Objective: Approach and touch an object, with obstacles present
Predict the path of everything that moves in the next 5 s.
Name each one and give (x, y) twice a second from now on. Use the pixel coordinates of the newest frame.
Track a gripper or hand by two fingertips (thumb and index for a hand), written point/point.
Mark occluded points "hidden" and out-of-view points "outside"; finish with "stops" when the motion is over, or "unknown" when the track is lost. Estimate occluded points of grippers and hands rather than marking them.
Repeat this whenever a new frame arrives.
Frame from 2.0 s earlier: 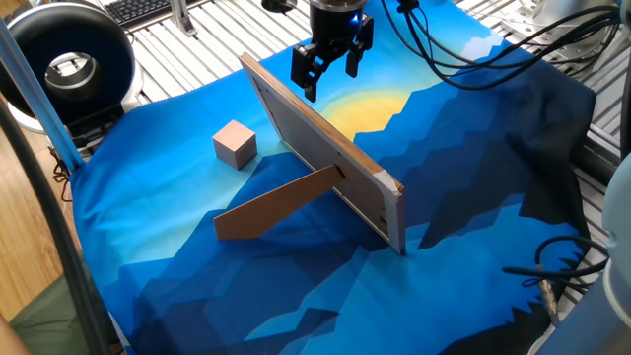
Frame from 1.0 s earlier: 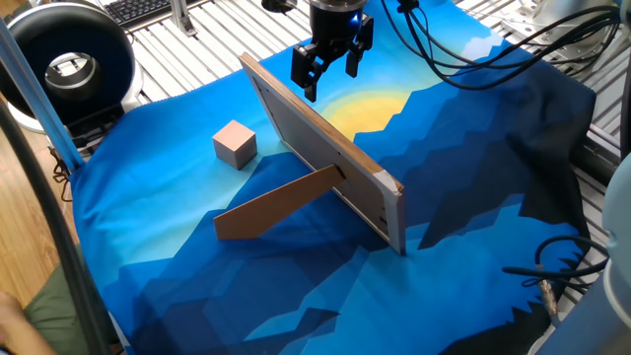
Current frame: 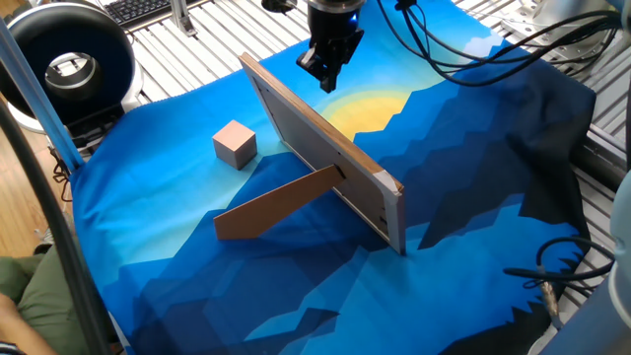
gripper: (323, 89)/(323, 88) (324, 88)/(324, 88) (326, 90)/(326, 90) (329, 93)/(330, 93) (328, 90)/(328, 90) (315, 86)/(315, 85) (313, 72)/(314, 72) (271, 73)/(271, 73) (224, 102)/(225, 102) (204, 126)/(205, 126) (208, 136)/(209, 136)

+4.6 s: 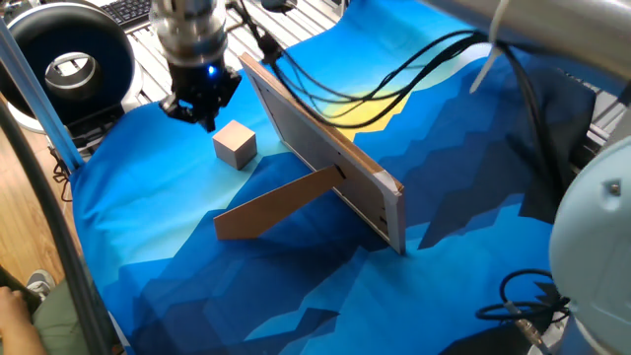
hand on the right: (1, 292)/(8, 288) (1, 292)/(8, 288) (1, 292)/(8, 288) (1, 292)/(8, 288) (1, 292)/(8, 288) (1, 292)/(8, 288) (1, 292)/(8, 288) (1, 292)/(9, 285) (2, 293)/(12, 277) (44, 266)/(64, 248) (123, 210)/(144, 193)
gripper: (204, 128)/(204, 128) (210, 137)/(211, 137) (206, 149)/(207, 148) (192, 158)/(193, 157) (194, 159)/(194, 159) (198, 159)/(199, 158) (207, 155)/(207, 155) (218, 149)/(218, 148) (221, 146)/(222, 146) (217, 146)/(218, 145) (220, 137)/(221, 136)

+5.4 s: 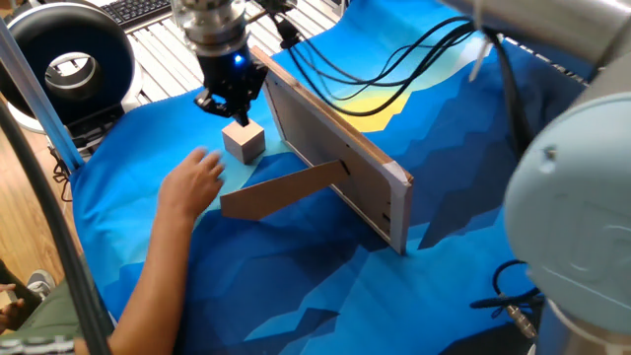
picture frame with stand: (334, 152) (332, 154) (332, 154) (346, 148) (362, 142) (365, 154) (357, 186) (358, 193) (360, 190) (352, 189) (321, 205)
small wooden block: (3, 299) (7, 300) (11, 302) (11, 302) (11, 302) (11, 302) (11, 302) (11, 302) (11, 297) (11, 274) hidden
hand on the left: (14, 286)/(22, 301) (16, 286)/(24, 301) (22, 287)/(28, 303) (22, 287)/(28, 303) (22, 288)/(28, 304) (22, 288)/(28, 303) (22, 287)/(28, 303) (22, 287)/(28, 303) (21, 282)/(28, 297) (16, 256)/(30, 266) (127, 212)/(137, 226)
hand on the right: (182, 169)/(203, 149) (187, 166)/(206, 148) (217, 200)/(233, 179) (227, 186)/(241, 169) (239, 168)/(252, 157) (250, 158)/(264, 151) (261, 154)/(278, 149) (257, 159)/(273, 154) (248, 166)/(264, 160) (217, 193)/(232, 187) (193, 240)/(209, 244)
gripper: (239, 123)/(239, 123) (236, 122)/(236, 122) (236, 113)/(237, 113) (258, 88)/(258, 87) (286, 70)/(286, 70) (265, 87)/(266, 87) (264, 90)/(265, 89) (303, 64)/(303, 64) (337, 61)/(338, 61) (344, 72)/(344, 72) (338, 88)/(338, 88)

